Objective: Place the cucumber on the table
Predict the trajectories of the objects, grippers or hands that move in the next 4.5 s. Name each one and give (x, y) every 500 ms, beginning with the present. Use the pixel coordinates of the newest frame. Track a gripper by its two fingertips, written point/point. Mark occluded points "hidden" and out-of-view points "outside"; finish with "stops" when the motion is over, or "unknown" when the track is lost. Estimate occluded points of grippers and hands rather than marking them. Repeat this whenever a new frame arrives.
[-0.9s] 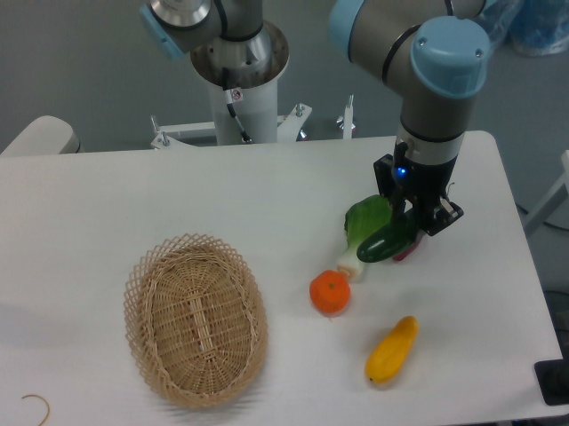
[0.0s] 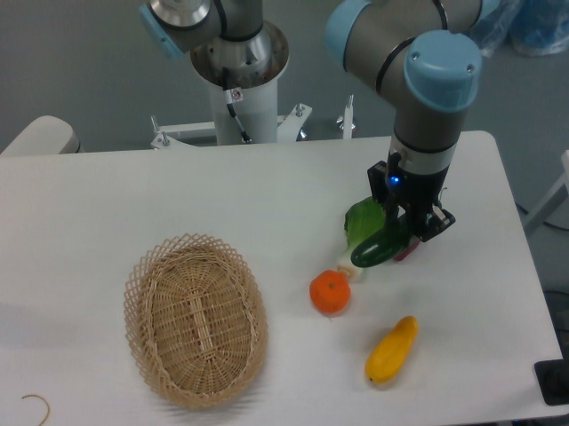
dark green cucumber: (393, 241) (408, 265) (426, 288) (455, 303) (476, 279) (456, 277) (448, 277) stops
gripper: (406, 238)/(393, 227) (414, 261)/(401, 250) (438, 292)/(426, 281) (468, 305)/(456, 294) (488, 283)/(479, 271) (461, 281)/(451, 271) (471, 289)/(438, 258) (491, 307)/(446, 280) (468, 302)/(412, 278) (497, 252)/(437, 226)

